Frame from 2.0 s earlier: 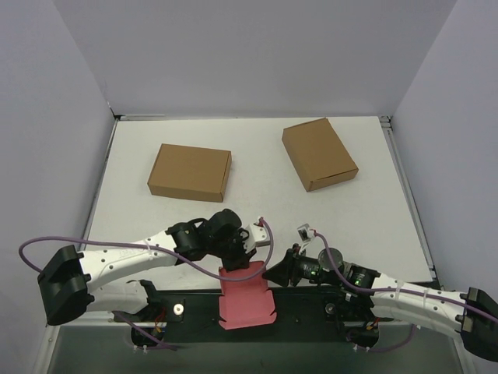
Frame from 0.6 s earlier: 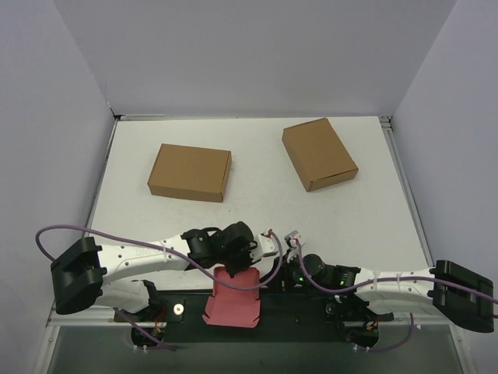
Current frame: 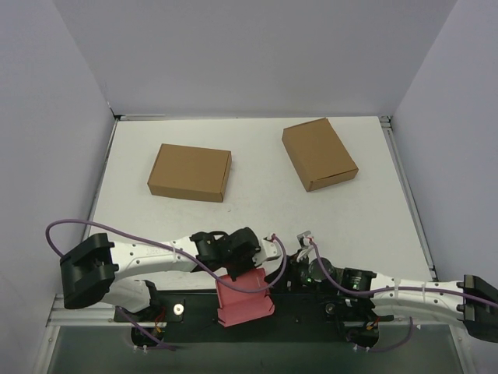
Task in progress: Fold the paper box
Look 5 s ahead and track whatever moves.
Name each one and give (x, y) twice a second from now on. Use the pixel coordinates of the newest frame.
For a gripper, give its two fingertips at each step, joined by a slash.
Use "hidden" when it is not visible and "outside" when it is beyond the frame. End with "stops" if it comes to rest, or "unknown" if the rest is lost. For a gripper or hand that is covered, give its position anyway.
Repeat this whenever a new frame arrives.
pink paper box: (244, 296) (244, 274) (247, 267) (247, 264) (248, 266) (249, 267) (250, 268) (248, 268) (245, 267) (246, 267) (256, 259)
robot's left gripper: (245, 270)/(246, 271) (239, 250)/(240, 250) (240, 244)/(240, 244) (241, 243)/(241, 243) (244, 249)/(244, 250) (245, 251)/(245, 251) (245, 251)/(245, 252) (244, 253)/(245, 253) (243, 254)/(243, 255) (243, 254)/(244, 254) (243, 237)/(256, 246)
robot's right gripper: (265, 278)/(273, 274) (275, 252)/(285, 252) (272, 242)/(279, 243) (265, 248)/(270, 250) (273, 247)/(279, 250) (267, 255)/(271, 256) (259, 256)/(264, 257) (257, 259)/(262, 259) (254, 260)/(260, 260) (258, 260)/(259, 260) (269, 253)/(270, 252)

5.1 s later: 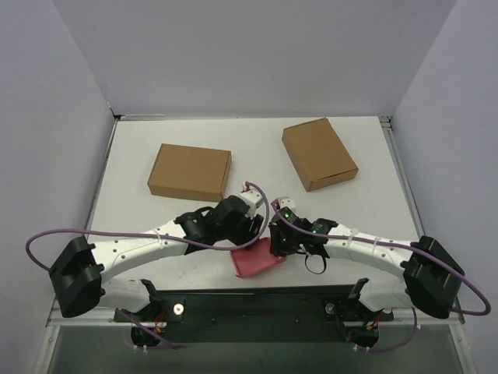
pink paper box: (258, 257) (268, 254) (271, 255) (273, 255) (272, 255) (271, 255) (272, 252) (266, 246) (256, 240) stops
robot's left gripper: (244, 230)/(258, 239) (246, 217)/(261, 228) (255, 236)/(265, 244) (258, 243)/(262, 245) (259, 241)/(262, 243) (257, 239)/(261, 240) (256, 238)/(260, 239) (247, 238)/(254, 239) (238, 232)/(258, 233) (230, 227)/(247, 227) (245, 252)/(256, 255)
robot's right gripper: (271, 251)/(272, 250) (280, 238)/(280, 237) (281, 234)/(282, 233) (281, 233)/(281, 232) (280, 229)/(281, 229) (278, 230)/(279, 230) (272, 237)/(290, 226) (275, 231)/(297, 226) (281, 235)/(302, 234) (289, 243)/(307, 244) (260, 214)/(277, 217)

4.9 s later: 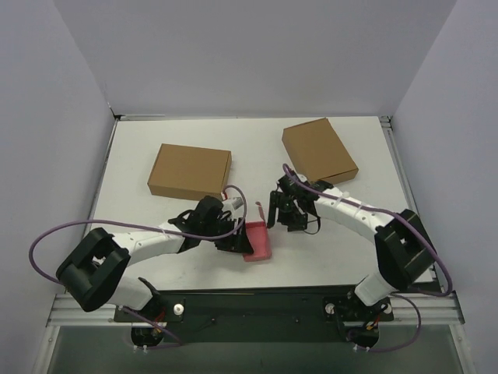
pink paper box: (255, 239) (247, 228) (244, 229) (242, 229) (245, 238) (247, 242) (247, 242) (248, 241) (250, 241) stops
robot's left gripper: (241, 250)/(254, 252) (232, 245)/(247, 250) (203, 208)/(220, 205) (197, 216)/(213, 210) (210, 229)/(224, 225) (201, 225)/(219, 222) (215, 227)/(230, 231) (238, 221)/(240, 223) (244, 220)/(244, 220) (249, 218)/(249, 219) (250, 219)/(250, 219)
robot's right gripper: (269, 226)/(285, 229) (270, 201)/(288, 204) (276, 202)/(291, 203) (269, 195)/(283, 197) (262, 207)/(274, 208) (269, 213)/(282, 214) (262, 207)/(274, 204) (269, 212)/(280, 208) (275, 218)/(286, 213) (271, 220)/(280, 213) (267, 222)/(270, 219)

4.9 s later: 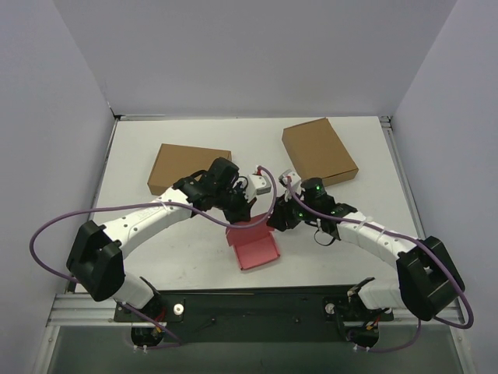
pink paper box: (253, 242) (255, 235) (257, 233) (258, 239) (258, 248) (258, 246) (258, 248) (258, 243) (253, 239) (250, 237) (252, 242)
robot's left gripper: (250, 219)/(250, 219) (246, 204)/(256, 219) (210, 176)/(231, 185) (213, 227)/(230, 235) (221, 230)/(235, 238) (229, 234)/(238, 240) (233, 239)/(238, 243) (239, 234)/(239, 234) (234, 225)/(234, 225) (236, 225)/(236, 225) (242, 229)/(242, 229)
robot's right gripper: (267, 222)/(271, 219) (270, 222)/(270, 222) (278, 215)/(278, 215) (279, 227)/(279, 227) (275, 232)/(275, 232) (276, 230)/(276, 230) (275, 231)/(275, 231) (276, 229)/(276, 229) (269, 220)/(269, 220) (271, 226)/(271, 226) (278, 238)/(278, 238)

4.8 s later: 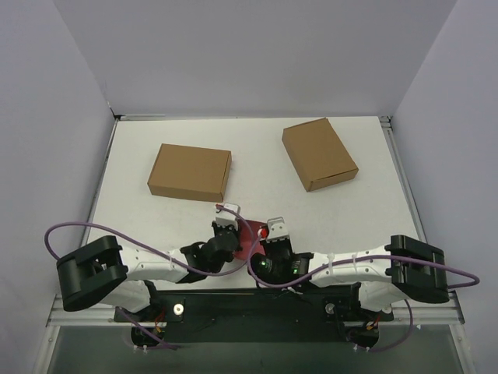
pink paper box: (251, 240) (254, 246) (257, 251) (260, 257) (263, 262) (267, 264) (268, 265) (268, 263) (267, 265) (267, 269) (267, 271)
robot's left gripper: (240, 227)/(240, 227) (244, 237)/(244, 237) (246, 242)/(246, 242) (245, 246)/(245, 246) (249, 252)/(249, 252) (248, 252)/(248, 252) (248, 251)/(248, 251) (248, 250)/(248, 250) (246, 257)/(252, 260) (246, 266)/(264, 281) (251, 279)/(265, 303)
robot's right gripper: (275, 234)/(275, 234) (280, 244)/(280, 244) (282, 248)/(282, 248) (276, 252)/(281, 251) (268, 263)/(289, 260) (270, 263)/(294, 258) (280, 237)/(300, 235) (271, 247)/(289, 246) (273, 254)/(288, 255) (276, 258)/(290, 259) (279, 258)/(290, 259)

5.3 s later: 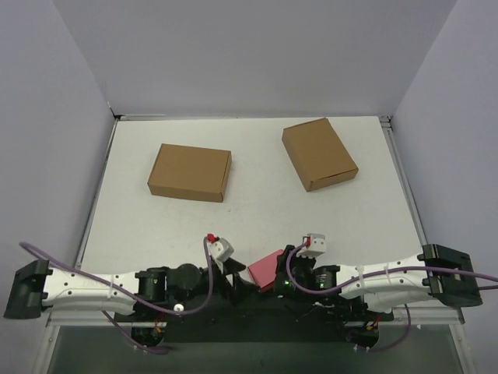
pink paper box: (268, 270) (265, 268) (268, 270) (271, 270) (270, 267) (270, 266) (271, 264) (274, 265) (269, 261) (259, 260) (255, 266)
robot's left gripper: (245, 267)/(260, 286) (232, 264)/(250, 268) (241, 264)/(251, 266) (251, 259)/(257, 261) (246, 250)/(257, 255) (245, 250)/(259, 258) (248, 255)/(265, 268) (252, 253)/(265, 265) (248, 253)/(261, 265) (235, 251)/(248, 261) (232, 253)/(243, 262)
robot's right gripper: (280, 257)/(289, 258) (277, 257)/(290, 258) (277, 259)/(290, 260) (280, 261)/(294, 261) (274, 263)/(295, 256) (274, 268)/(294, 259) (274, 271)/(294, 265) (279, 265)/(299, 262) (271, 258)/(288, 259) (261, 248)/(274, 251) (261, 259)/(272, 262)

